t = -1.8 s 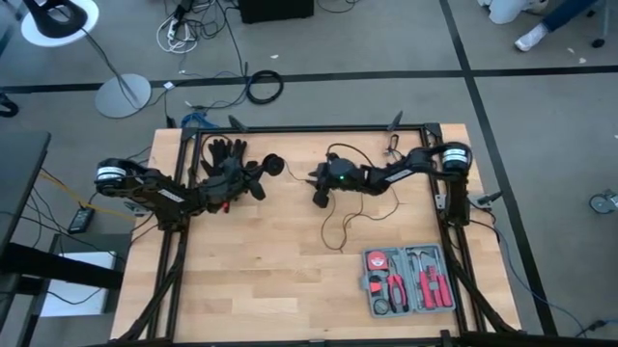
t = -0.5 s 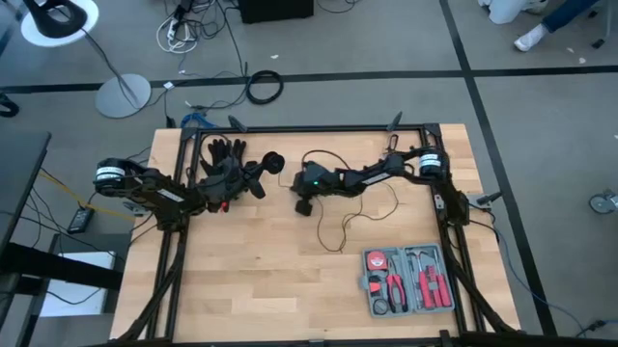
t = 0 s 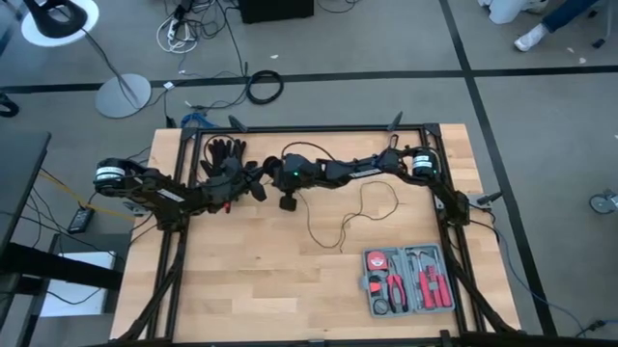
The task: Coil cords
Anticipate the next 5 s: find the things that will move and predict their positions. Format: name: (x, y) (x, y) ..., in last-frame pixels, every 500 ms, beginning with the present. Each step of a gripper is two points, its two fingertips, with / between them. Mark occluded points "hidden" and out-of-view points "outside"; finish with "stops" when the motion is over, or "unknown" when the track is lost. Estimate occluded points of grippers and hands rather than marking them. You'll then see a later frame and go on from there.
robot's right gripper: (272, 186)/(272, 186) (272, 187)/(272, 187) (274, 168)/(274, 168) (293, 165)/(293, 165) (305, 192)/(305, 190) (315, 183)/(315, 182) (301, 184)/(302, 180) (303, 178)/(305, 172) (306, 180)/(306, 180) (281, 193)/(281, 193) (275, 182)/(275, 182)

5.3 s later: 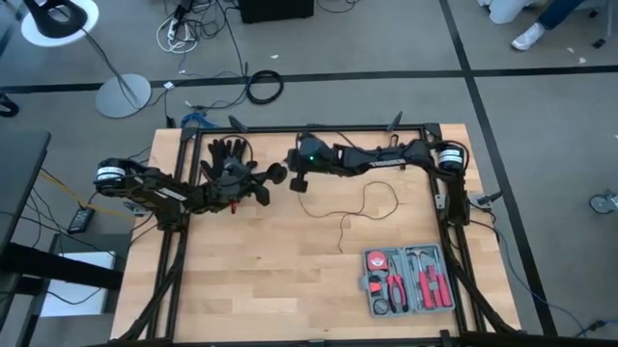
black spool: (277, 173) (279, 170) (275, 166) (278, 168) (279, 167) (279, 165) (279, 165) (282, 166) (286, 169) (287, 181) (287, 185)
robot's left gripper: (270, 173)/(270, 173) (272, 168)/(272, 168) (265, 166)/(265, 166) (269, 167)/(269, 167) (271, 166)/(271, 166) (271, 166)/(271, 166) (270, 165)/(270, 165) (271, 159)/(271, 159) (279, 169)/(279, 169) (281, 179)/(281, 179) (280, 182)/(280, 182)
robot's right gripper: (284, 160)/(284, 160) (298, 178)/(299, 176) (323, 185)/(323, 183) (312, 184)/(312, 183) (298, 193)/(300, 188) (295, 192)/(296, 189) (286, 187)/(286, 187) (281, 195)/(281, 195) (279, 194)/(279, 194) (280, 191)/(280, 191) (292, 181)/(292, 181)

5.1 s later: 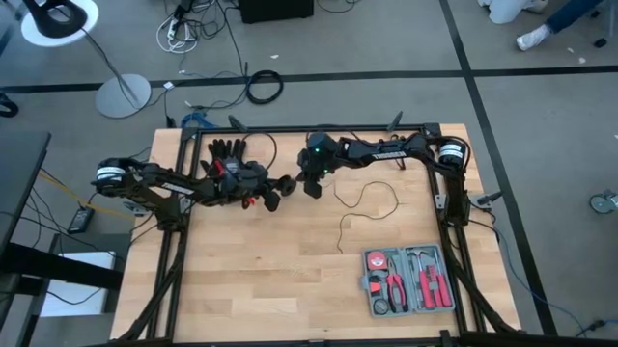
black spool: (287, 185) (295, 178) (272, 173) stops
robot's left gripper: (280, 182)/(280, 182) (287, 175)/(287, 175) (264, 172)/(264, 172) stops
robot's right gripper: (296, 180)/(296, 180) (305, 186)/(306, 184) (315, 192)/(315, 190) (326, 185)/(327, 183) (313, 181)/(315, 175) (315, 174)/(318, 168) (316, 171)/(319, 166) (313, 175)/(316, 170) (313, 180)/(315, 174) (309, 188)/(311, 182) (313, 177)/(316, 172)

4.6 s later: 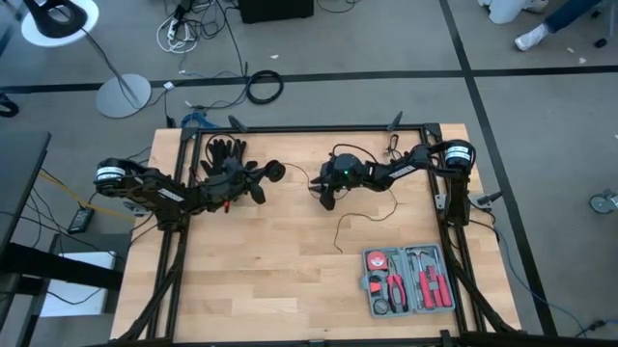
black spool: (275, 171) (275, 171) (275, 171) (275, 171) (275, 170) (274, 170) (275, 170) (280, 172) (288, 164) stops
robot's left gripper: (267, 169)/(267, 169) (267, 169)/(267, 169) (267, 169)/(267, 169) (267, 169)/(267, 169) (267, 169)/(267, 169) (266, 168)/(266, 168) (266, 168)/(266, 168) (269, 169)/(269, 169) (280, 161)/(280, 161) stops
robot's right gripper: (309, 188)/(310, 183) (313, 176)/(316, 171) (306, 163)/(310, 157) (300, 164)/(303, 158) (302, 172)/(303, 167) (306, 176)/(307, 174) (311, 176)/(311, 176) (308, 174)/(308, 174) (297, 187)/(297, 187) (299, 189)/(299, 189) (292, 198)/(292, 198)

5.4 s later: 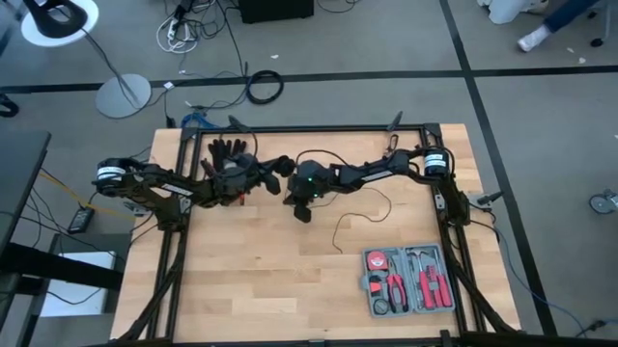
black spool: (285, 166) (284, 171) (285, 176) (287, 178) (285, 175) (273, 166) stops
robot's left gripper: (277, 160)/(277, 160) (280, 165)/(280, 165) (278, 168)/(278, 168) (282, 172)/(282, 172) (281, 168)/(281, 168) (265, 160)/(265, 160) stops
robot's right gripper: (284, 203)/(284, 203) (281, 192)/(281, 192) (286, 190)/(286, 190) (301, 190)/(301, 190) (305, 193)/(305, 193) (323, 191)/(323, 191) (330, 195)/(331, 194) (341, 193)/(344, 188) (314, 163)/(316, 157) (306, 173)/(307, 169) (313, 170)/(313, 170)

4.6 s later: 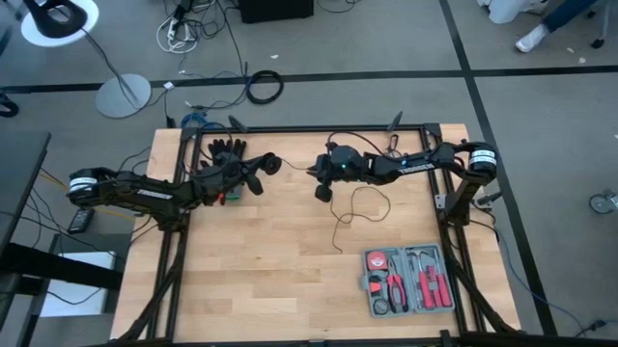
black spool: (271, 164) (271, 164) (273, 162) (277, 163) (280, 170) (284, 173) (281, 172) (273, 170) stops
robot's left gripper: (263, 158)/(263, 158) (263, 158)/(263, 158) (264, 156)/(264, 156) (268, 157)/(268, 157) (272, 165)/(272, 165) (278, 169)/(278, 169) (270, 163)/(270, 163) stops
robot's right gripper: (307, 172)/(308, 170) (314, 171)/(315, 171) (309, 182)/(309, 182) (273, 188)/(273, 188) (277, 176)/(277, 176) (298, 170)/(299, 169) (309, 194)/(310, 192) (315, 185)/(315, 184) (308, 184)/(309, 178) stops

